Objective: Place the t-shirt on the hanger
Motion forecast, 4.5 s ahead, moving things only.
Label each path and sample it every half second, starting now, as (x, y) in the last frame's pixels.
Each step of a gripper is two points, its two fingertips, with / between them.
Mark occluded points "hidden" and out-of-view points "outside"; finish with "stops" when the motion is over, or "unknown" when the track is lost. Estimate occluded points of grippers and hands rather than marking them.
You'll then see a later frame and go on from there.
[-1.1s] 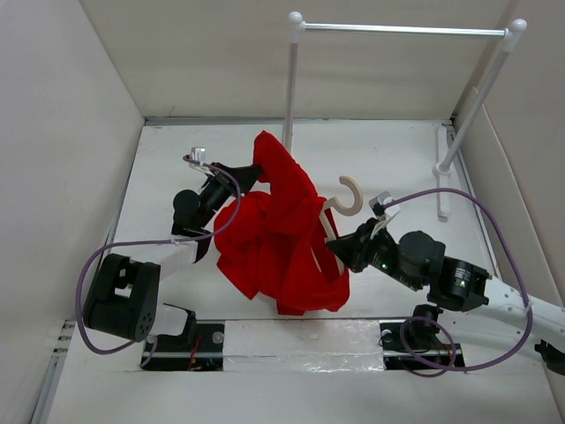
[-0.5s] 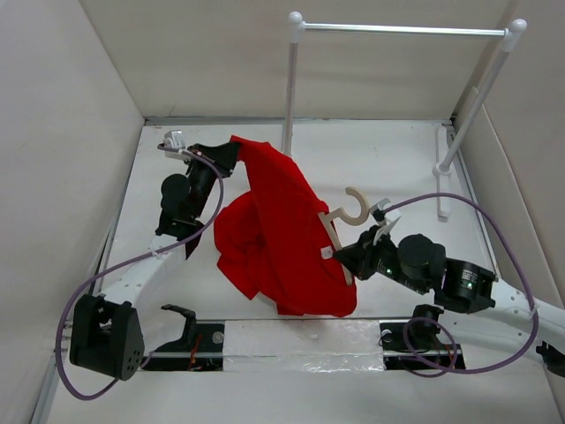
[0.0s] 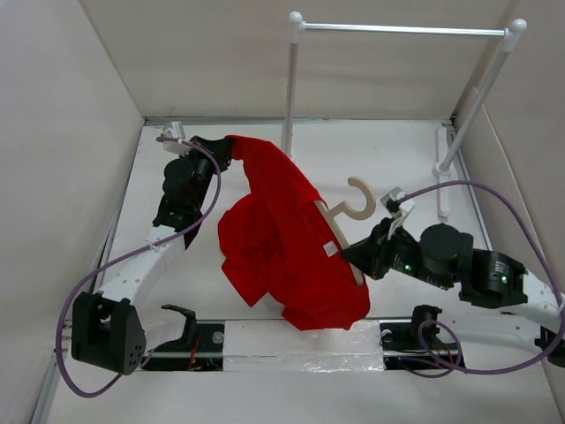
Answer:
red t-shirt: (288, 238) (322, 216) (330, 210) (343, 210) (363, 192) (397, 158) (414, 152) (415, 148) stops
beige wooden hanger: (333, 217) (344, 149) (357, 135) (375, 130) (418, 97) (460, 69) (474, 69) stops
robot's left gripper: (228, 138)/(228, 138) (212, 110)/(212, 110) (223, 120)/(223, 120) (225, 158)/(229, 156) (274, 204)/(274, 204) (269, 204)/(270, 205) (266, 202)/(268, 203) (258, 201)/(267, 202) (249, 201)/(260, 202) (223, 205)/(232, 206)
robot's right gripper: (339, 251)/(340, 250) (360, 184)/(362, 183) (363, 173)/(365, 172) (390, 153)/(391, 152) (417, 116)/(419, 116) (468, 68)/(470, 69) (465, 89)/(467, 90) (447, 95)/(479, 108) (412, 174)/(442, 159) (400, 227)/(429, 207)

